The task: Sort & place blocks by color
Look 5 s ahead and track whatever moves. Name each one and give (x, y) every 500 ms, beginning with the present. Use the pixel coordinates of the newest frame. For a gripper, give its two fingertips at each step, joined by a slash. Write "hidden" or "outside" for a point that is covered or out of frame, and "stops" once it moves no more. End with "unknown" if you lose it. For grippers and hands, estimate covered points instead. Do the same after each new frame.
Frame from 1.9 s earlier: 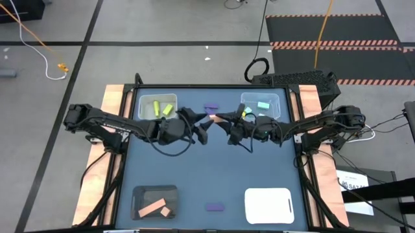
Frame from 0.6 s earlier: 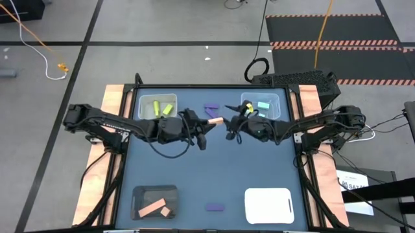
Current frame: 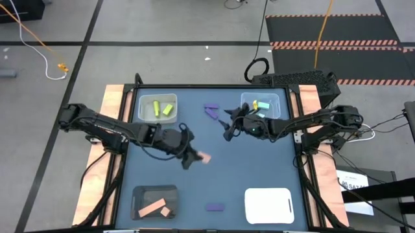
short peach block: (203, 157) (165, 195) hidden hidden (160, 195) stops
slim purple block: (211, 113) (211, 113) (211, 113) (211, 113) (211, 113) (211, 113) (211, 113) (210, 111) (210, 110) (226, 154) (255, 193)
robot's left gripper: (202, 156)/(203, 158) (163, 193)/(165, 194) (151, 196)/(155, 197) (152, 199)/(159, 202) (168, 171)/(172, 174) (177, 140)/(179, 145) (184, 130)/(187, 139) (188, 131)/(193, 139) (190, 135)/(196, 142) (191, 130)/(197, 136) (194, 124)/(200, 130)
robot's right gripper: (218, 119)/(224, 111) (209, 127)/(214, 119) (210, 124)/(215, 116) (211, 119)/(216, 113) (209, 114)/(215, 108) (210, 117)/(216, 112) (212, 119)/(214, 116) (207, 112)/(209, 109) (211, 112)/(212, 108) (225, 154)/(225, 151) (259, 199)/(259, 196)

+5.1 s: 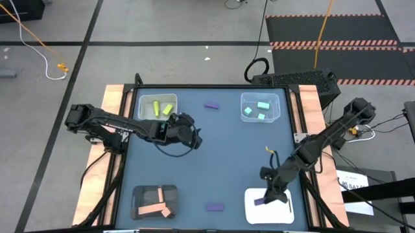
slim purple block: (262, 201) (264, 208) stops
purple block: (211, 106) (211, 106) (211, 106) (211, 106) (211, 106) (211, 106) (211, 106) (213, 105) (212, 105) (213, 109) (231, 130)
robot's left gripper: (194, 123)/(201, 129) (202, 118)/(207, 125) (206, 124)/(210, 132) (206, 146)/(210, 153) (206, 145)/(210, 153) (205, 145)/(208, 154) (205, 145)/(208, 154) (205, 145)/(208, 154) (204, 146)/(207, 154) (198, 146)/(202, 153) (199, 142)/(203, 150)
robot's right gripper: (265, 202)/(264, 200) (268, 205)/(268, 202) (256, 196)/(251, 190) (231, 134)/(233, 127) (217, 120)/(220, 114) (208, 109)/(213, 103) (211, 107)/(215, 101) (212, 107)/(215, 103) (211, 106)/(212, 104) (213, 109)/(215, 106) (232, 135)/(231, 131)

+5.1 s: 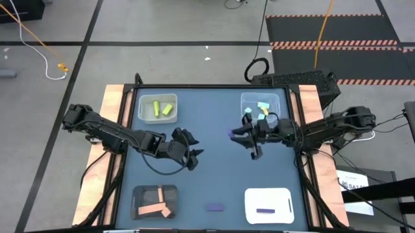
purple block: (235, 135) (241, 176) (266, 199) (263, 205) stops
purple block: (215, 207) (215, 207) (215, 207) (215, 207) (216, 207) (216, 206) (217, 204) (217, 203) (212, 164) (207, 126) (207, 121)
robot's left gripper: (199, 142)/(204, 150) (201, 146)/(205, 155) (212, 164)/(215, 173) (219, 181)/(217, 191) (221, 181)/(220, 191) (217, 199)/(215, 210) (214, 202)/(213, 212) (212, 198)/(211, 203) (213, 176)/(212, 181) (204, 126)/(207, 131) (203, 119)/(206, 123)
robot's right gripper: (231, 138)/(230, 134) (242, 178)/(241, 176) (268, 202)/(268, 200) (271, 207)/(268, 199) (266, 209)/(259, 198) (257, 200)/(250, 188) (257, 199)/(249, 187) (257, 199)/(249, 187) (257, 199)/(249, 187) (239, 168)/(238, 155) (229, 130)/(230, 124)

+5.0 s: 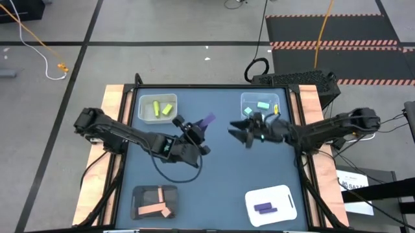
purple block: (207, 121) (216, 124) (216, 122) (223, 120) (235, 129) (255, 167) (269, 195) (268, 200) (261, 199) stops
robot's left gripper: (203, 119)/(206, 123) (212, 122)/(216, 127) (212, 121)/(216, 126) (211, 118)/(217, 125) (201, 118)/(208, 126) (192, 119)/(198, 128) (188, 123)/(194, 131) (184, 122)/(191, 130) (177, 118)/(184, 126) (167, 117)/(171, 126) (166, 118)/(170, 127)
robot's right gripper: (229, 130)/(230, 124) (217, 125)/(217, 120) (213, 122)/(214, 120) (216, 119)/(216, 118) (231, 125)/(231, 123) (251, 170)/(250, 169) (270, 197)/(269, 196) (267, 202)/(265, 199) (264, 199)/(260, 194) (251, 169)/(246, 163) (246, 132)/(243, 124)

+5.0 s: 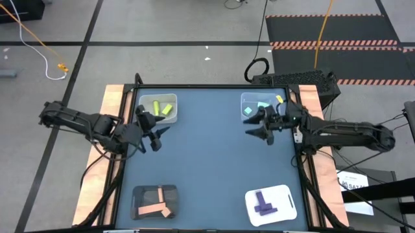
robot's left gripper: (166, 118)/(170, 127) (169, 118)/(172, 126) (174, 128)/(174, 138) (173, 132)/(173, 141) (173, 132)/(174, 141) (173, 132)/(174, 140) (169, 122)/(170, 131) (158, 100)/(162, 106) (140, 84)/(146, 89) (121, 78)/(128, 81) (119, 78)/(126, 81)
robot's right gripper: (246, 132)/(243, 124) (246, 119)/(246, 111) (247, 117)/(248, 109) (247, 128)/(247, 119) (251, 134)/(251, 124) (251, 134)/(251, 124) (252, 134)/(251, 124) (257, 126)/(257, 115) (261, 121)/(262, 111) (268, 109)/(271, 99) (276, 97)/(282, 89)

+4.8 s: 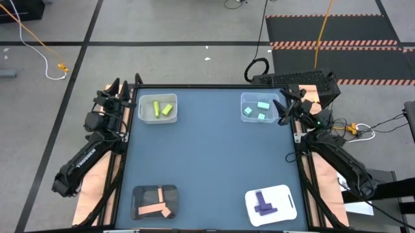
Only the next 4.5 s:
robot's right gripper: (272, 101)/(277, 92) (282, 92)/(289, 85) stops

